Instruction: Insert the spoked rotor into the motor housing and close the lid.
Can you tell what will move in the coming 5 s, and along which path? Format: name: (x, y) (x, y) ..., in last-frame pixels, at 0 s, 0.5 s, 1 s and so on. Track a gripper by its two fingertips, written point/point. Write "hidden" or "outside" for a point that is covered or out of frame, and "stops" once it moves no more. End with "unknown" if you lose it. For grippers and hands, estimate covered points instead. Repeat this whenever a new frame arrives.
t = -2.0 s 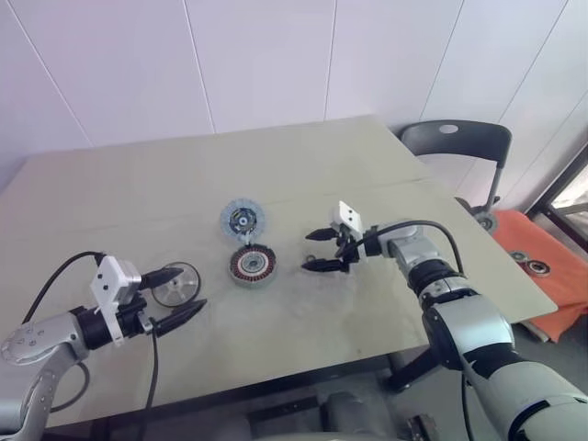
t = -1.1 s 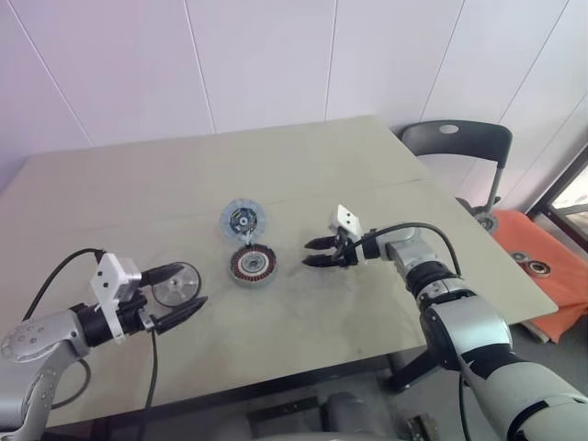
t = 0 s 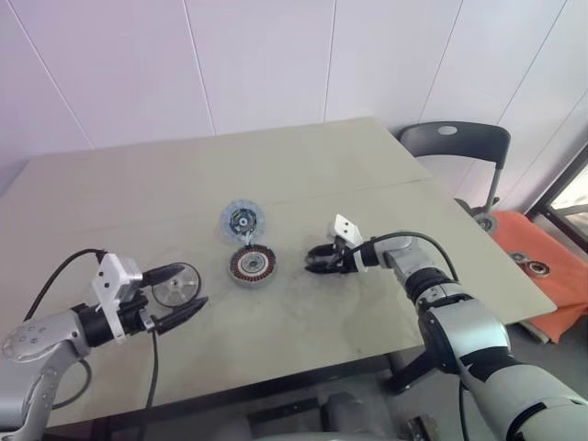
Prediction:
small metal gear: (310, 260) (310, 260) (310, 260) (310, 260) (309, 261) (286, 243) (258, 249) (241, 253) (246, 260) stops
right gripper: (308, 253)/(304, 268) (309, 251)/(305, 266) (307, 255)/(304, 264) (306, 256)/(304, 265) (306, 257)/(304, 266) (282, 239)/(281, 248) (253, 244)/(253, 253) (237, 248)/(237, 258) (242, 254)/(241, 265) stops

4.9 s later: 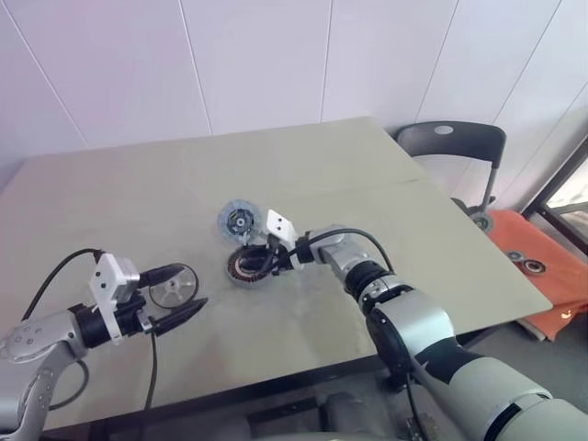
right gripper: (241, 255)/(240, 266) (243, 246)/(242, 259) (248, 253)/(246, 266) (249, 254)/(247, 266) (249, 254)/(248, 266) (251, 254)/(251, 264) (254, 254)/(253, 261) (255, 256)/(253, 262) (252, 261)/(250, 266) stops

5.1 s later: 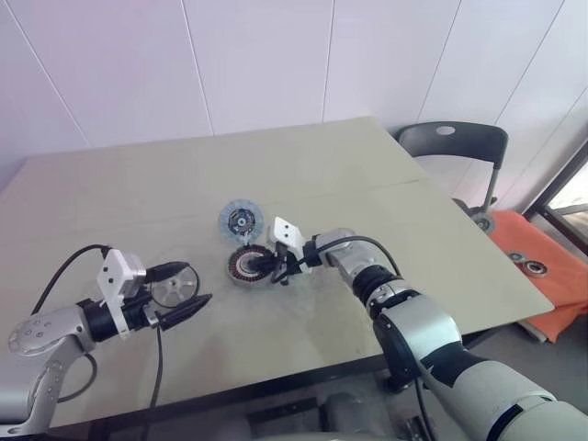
left gripper: (189, 264)/(212, 294) (188, 264)/(212, 293) (192, 270)/(215, 299) (188, 281)/(214, 308) (174, 291)/(204, 313) (139, 333)/(171, 338) (137, 316)/(168, 322) (144, 311)/(175, 312) (151, 307)/(183, 302) (141, 307)/(169, 296) (158, 304)/(179, 288)
right gripper: (249, 262)/(248, 266) (249, 261)/(247, 266) (244, 259)/(243, 264) (242, 255)/(241, 260) (241, 258)/(240, 263) (238, 264)/(238, 268) (261, 252)/(261, 256) (268, 251)/(268, 255) (276, 251)/(276, 255) stops

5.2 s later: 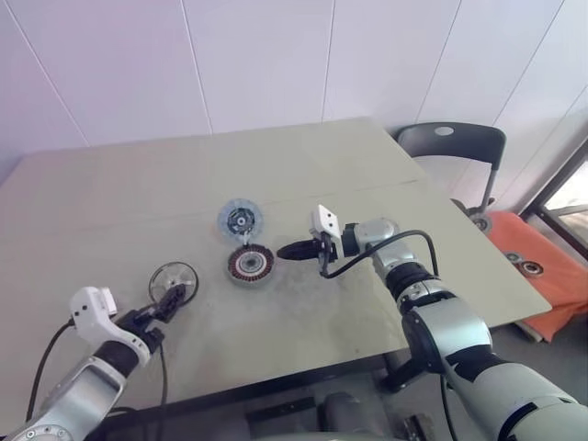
left gripper: (165, 302)/(184, 285) (150, 308)/(172, 291) (127, 318)/(153, 302) (129, 311)/(158, 299) (154, 286)/(182, 285) (151, 286)/(178, 285) (146, 292)/(170, 285) (162, 280)/(183, 272) (178, 273)/(193, 264) (190, 270)/(201, 262) (192, 273)/(198, 267)

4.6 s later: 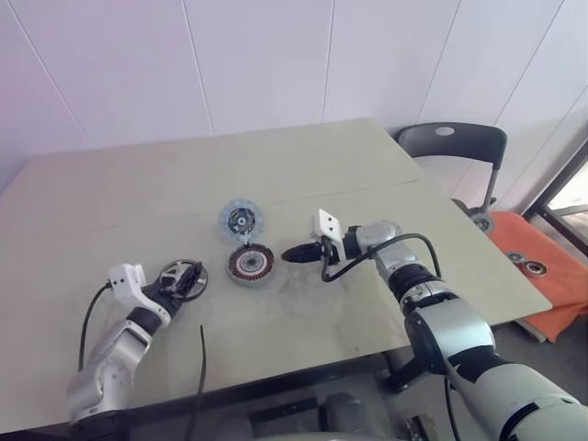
spoked rotor: (183, 280) (185, 282) (193, 267) (210, 260) (232, 259) (254, 258) (248, 255) stops
round lid with circuit board: (242, 220) (242, 220) (242, 220) (242, 220) (242, 220) (242, 220) (242, 220) (239, 222) (237, 222) (236, 222) (229, 225)
left gripper: (191, 270)/(201, 262) (192, 274)/(198, 268) (201, 257)/(207, 251) (217, 250)/(223, 245) (238, 250)/(245, 245) (260, 250)/(266, 245) (254, 247)/(260, 242) (255, 247)/(261, 243) (258, 249)/(264, 245) (257, 248)/(264, 243) (259, 243)/(267, 240)

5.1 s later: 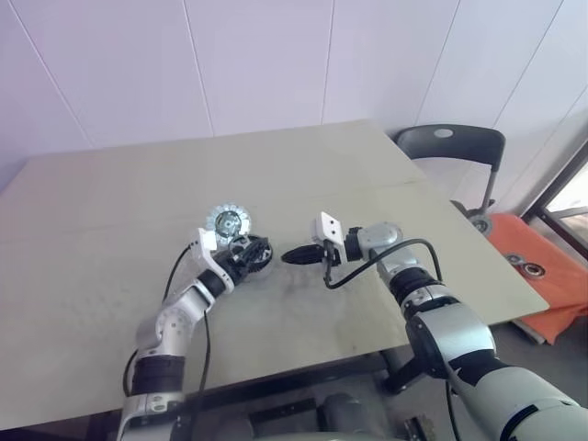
left gripper: (260, 242)/(268, 240) (242, 259)/(254, 257) (193, 283)/(207, 281) (180, 274)/(202, 279) (174, 269)/(199, 288) (177, 276)/(200, 302) (182, 277)/(203, 305) (186, 277)/(207, 305) (188, 277)/(210, 305) stops
right gripper: (281, 256)/(281, 260) (283, 256)/(283, 260) (281, 259)/(281, 262) (261, 241)/(261, 245) (239, 243)/(239, 248) (234, 250)/(234, 255) (237, 258)/(237, 263) (237, 257)/(237, 262) (234, 254)/(234, 258) (225, 232)/(225, 237) (229, 241)/(229, 246)

